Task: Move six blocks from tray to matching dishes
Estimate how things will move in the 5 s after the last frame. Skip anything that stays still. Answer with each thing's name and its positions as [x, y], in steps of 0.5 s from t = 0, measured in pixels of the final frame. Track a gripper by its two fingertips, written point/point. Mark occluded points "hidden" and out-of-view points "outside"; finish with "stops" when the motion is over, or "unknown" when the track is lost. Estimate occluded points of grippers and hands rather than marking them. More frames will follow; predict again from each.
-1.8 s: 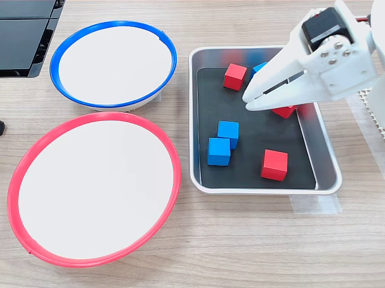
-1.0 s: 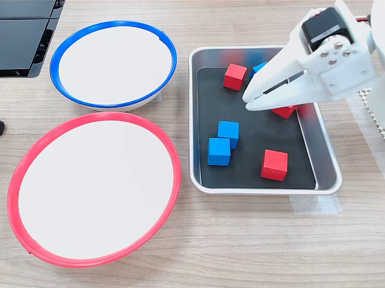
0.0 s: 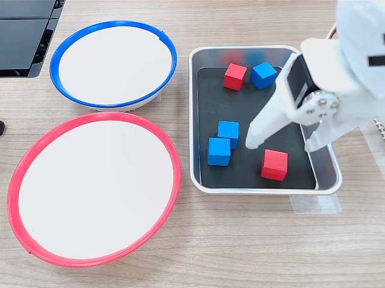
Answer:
red block: [274, 165] [296, 174] [296, 174] [297, 171] [225, 151] [106, 163] [93, 202] stops
blue block: [219, 151] [219, 151] [219, 151] [219, 151] [219, 151] [219, 151] [219, 151] [218, 151] [226, 152] [206, 106] [147, 69]
gripper: [301, 151]/[263, 149] [289, 153]/[284, 153] [290, 138]/[265, 149] [310, 153]/[288, 172] [280, 127]/[278, 129] [112, 176]/[82, 179] [251, 112]/[248, 113] [252, 142]/[230, 148] [239, 147]/[215, 151] [239, 112]/[236, 113] [146, 62]/[143, 61]

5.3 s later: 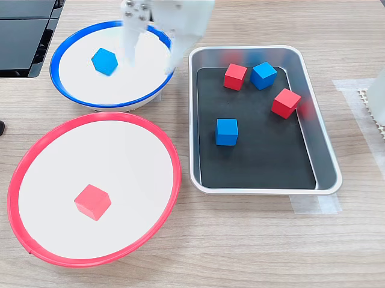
blue block: [227, 132] [227, 132] [227, 132] [212, 78] [150, 54] [118, 82] [108, 82] [108, 82] [108, 82] hidden [108, 82]
red block: [286, 103] [286, 103] [286, 103] [286, 103] [286, 103] [286, 103] [286, 103] [273, 99] [231, 106] [127, 164] [108, 184]
gripper: [163, 76]/[147, 73] [248, 105]/[231, 108] [240, 128]/[221, 132] [232, 89]/[230, 90] [148, 51]/[146, 50] [176, 60]/[173, 60] [275, 76]/[267, 83] [291, 99]/[282, 108] [215, 93]/[214, 94] [139, 159]/[108, 167] [242, 58]/[241, 58]

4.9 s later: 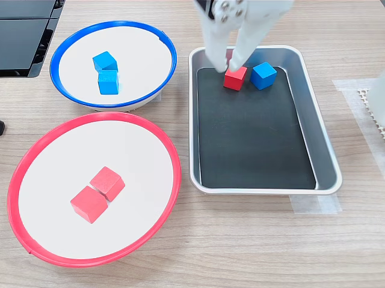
red block: [235, 77] [235, 77] [236, 77] [218, 67] [150, 141] [119, 200] stops
blue block: [263, 76] [263, 76] [263, 76] [263, 76] [263, 76] [263, 76] [263, 76] [263, 76] [246, 70] [123, 34] [128, 65]
gripper: [229, 69]/[229, 69] [252, 64]/[236, 62] [246, 78]/[234, 76] [235, 67]/[233, 67] [137, 153]/[134, 154] [192, 120]/[188, 122] [287, 51]/[281, 53] [275, 68]/[259, 73] [260, 73]/[259, 74] [121, 35]/[119, 34] [132, 30]/[127, 28]

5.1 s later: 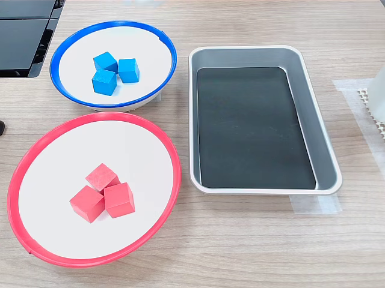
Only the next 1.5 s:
gripper: [130, 0]/outside [229, 78]/[229, 78] [236, 91]/[236, 91] [236, 91]/[236, 91]

